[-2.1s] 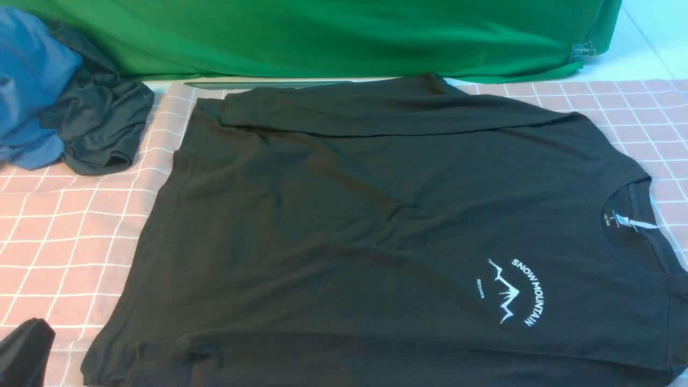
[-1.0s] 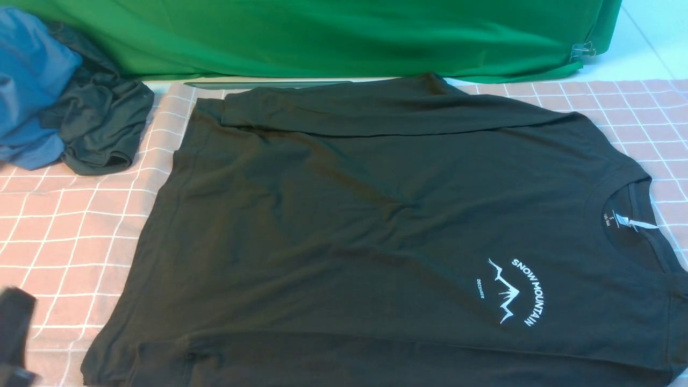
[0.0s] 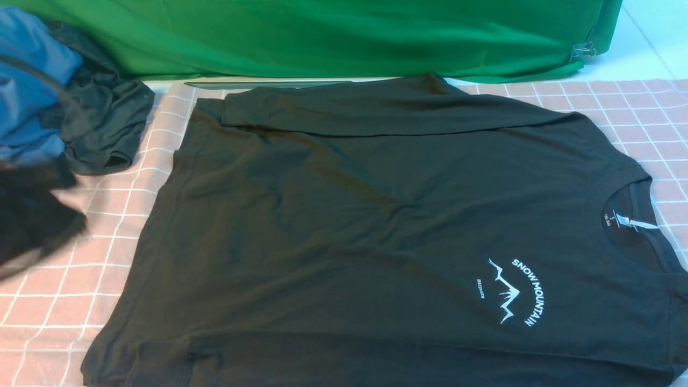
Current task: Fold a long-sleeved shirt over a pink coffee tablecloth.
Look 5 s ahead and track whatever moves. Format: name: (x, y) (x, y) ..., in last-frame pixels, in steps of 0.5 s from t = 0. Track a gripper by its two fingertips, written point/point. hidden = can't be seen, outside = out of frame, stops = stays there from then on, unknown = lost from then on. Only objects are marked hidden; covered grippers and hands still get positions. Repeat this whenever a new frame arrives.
dark long-sleeved shirt: (385, 247) (385, 247) (385, 247) (385, 247) (385, 247) (381, 240) (375, 233) stops
robot's left gripper: (72, 228)/(73, 227) (133, 345)/(134, 345) (122, 355)/(160, 349) (141, 362)/(157, 361) (144, 333)/(147, 333) (137, 189)/(140, 189) (145, 157)/(148, 156) (157, 151)/(160, 151) (139, 120)/(173, 110) (198, 95)/(227, 83) (217, 112)/(243, 101)

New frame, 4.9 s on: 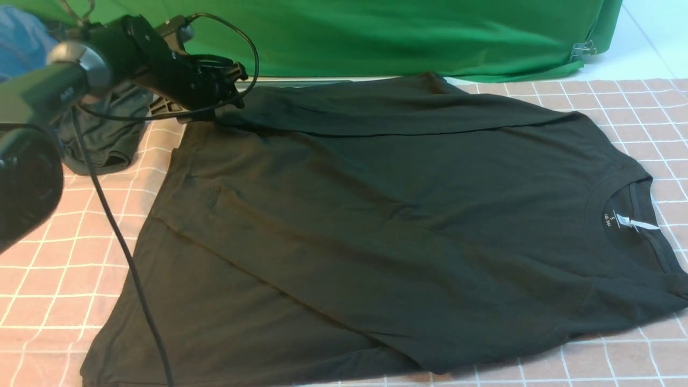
robot's left gripper: (216, 112)/(242, 101) (223, 114)/(240, 107) (228, 81)/(230, 80) (214, 60)/(217, 59) (192, 99)/(194, 98) (187, 204)/(189, 203) (185, 225)/(195, 223) (184, 227)/(231, 216) (225, 232)/(227, 232) (122, 363)/(123, 363) (75, 346)/(101, 338)
robot's right gripper: outside outside outside outside outside outside outside outside (683, 222)/outside (647, 280)/(654, 278) (627, 261)/(633, 259)

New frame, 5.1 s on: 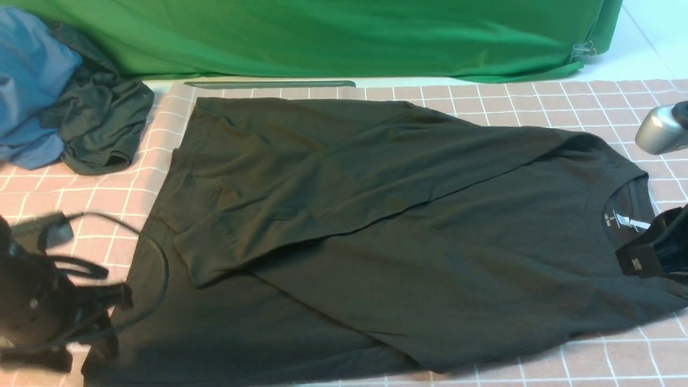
dark long-sleeved shirt: (371, 239) (371, 239) (371, 238) (372, 237) (373, 236) (376, 231) (393, 225) (391, 226) (391, 224) (387, 205) (386, 182)
robot's left gripper: (70, 359)/(111, 347) (91, 380)/(112, 374) (91, 342)/(95, 341) (92, 329)/(97, 327) (93, 325)/(97, 323) (85, 308)/(90, 306) (97, 245)/(101, 243) (93, 258)/(97, 256) (94, 254)/(98, 252) (100, 190)/(104, 187) (139, 119)/(142, 117)
robot's right gripper: (625, 259)/(631, 257) (623, 253)/(629, 251) (600, 319)/(613, 316) (560, 346)/(593, 337) (560, 334)/(563, 333) (590, 312)/(593, 311) (584, 264)/(587, 263) (566, 357)/(593, 333) (564, 332)/(569, 328) (581, 249)/(584, 247) (578, 169)/(581, 167)

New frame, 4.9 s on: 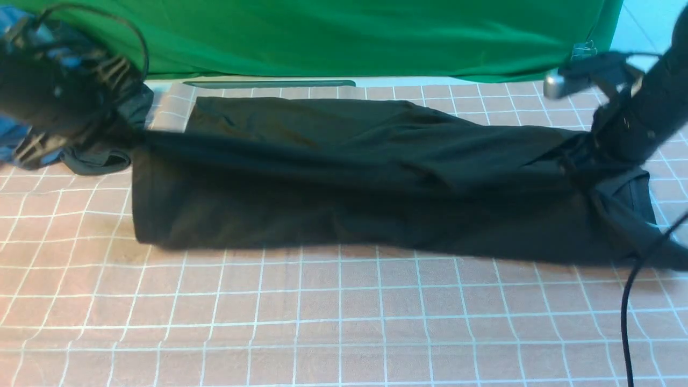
dark long-sleeved shirt: (385, 184) (389, 172) (391, 168) (391, 167) (391, 165) (391, 164) (391, 164) (389, 155) (386, 145) stops
robot's left gripper: (132, 139)/(136, 136) (168, 97)/(171, 95) (182, 95)/(185, 93) (182, 97)/(185, 95) (184, 99)/(187, 97) (184, 96)/(187, 94) (184, 96)/(187, 94) (180, 82)/(182, 80) (175, 78)/(178, 76) (163, 69)/(188, 54) (182, 180)/(183, 180)
robot's right gripper: (581, 180)/(584, 179) (546, 137)/(551, 135) (482, 136)/(485, 135) (427, 174)/(429, 173) (458, 94)/(461, 93) (443, 91)/(450, 86) (421, 126)/(436, 113) (429, 97)/(433, 93) (429, 75)/(433, 71) (430, 68)/(441, 61) (478, 56)/(480, 54)

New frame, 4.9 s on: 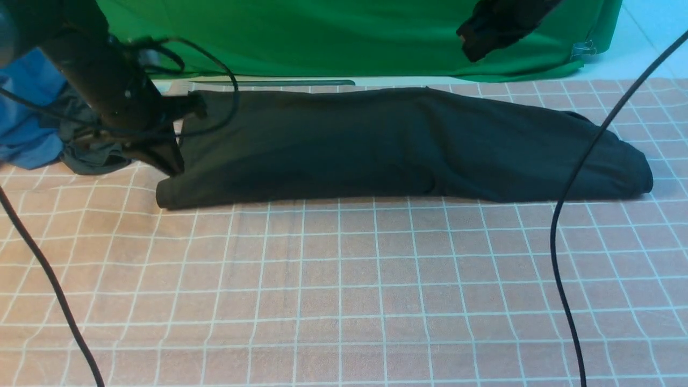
dark long-sleeved shirt: (387, 148) (387, 148) (387, 148) (379, 152) (375, 154) (378, 159) (371, 228) (363, 277) (359, 285) (354, 292) (353, 296)
robot's left gripper: (177, 168)/(178, 167) (156, 177)/(183, 174) (162, 199)/(209, 195) (168, 198)/(176, 198) (146, 175)/(154, 175) (147, 172)/(156, 171) (93, 211)/(103, 210) (51, 324)/(63, 322) outside/(48, 302) (125, 301)/(146, 294) (128, 296)/(145, 290)
robot's right gripper: (470, 53)/(472, 52) (512, 49)/(514, 48) (514, 46)/(517, 45) (582, 92)/(585, 92) (613, 167)/(654, 169) (605, 194)/(610, 195) (657, 232)/(663, 232) (672, 332)/(687, 331) (657, 258)/(679, 257) (563, 260)/(589, 245) (568, 252)/(573, 250)

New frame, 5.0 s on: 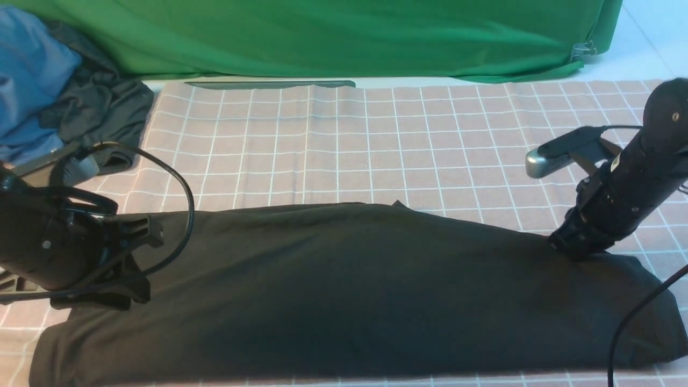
dark long-sleeved shirt: (353, 296) (353, 292) (353, 290) (353, 290) (353, 290) (353, 290) (353, 290) (353, 290) (348, 286) (342, 280) (335, 274)
robot's left gripper: (128, 296)/(145, 290) (128, 296)/(144, 290) (127, 301)/(144, 295) (131, 301)/(147, 296) (74, 367)/(92, 361) outside/(97, 386) (83, 333)/(85, 333) (80, 326)/(82, 326) (80, 328)/(81, 328) (88, 322)/(89, 321) (90, 300)/(91, 299)
robot's right gripper: (568, 252)/(573, 250) (573, 227)/(577, 224) (577, 207)/(586, 203) (566, 254)/(569, 253) (621, 257)/(625, 256) (658, 247)/outside (642, 283)/outside (617, 298)/(658, 298) (670, 282)/(678, 282) outside (438, 107)/(446, 107)

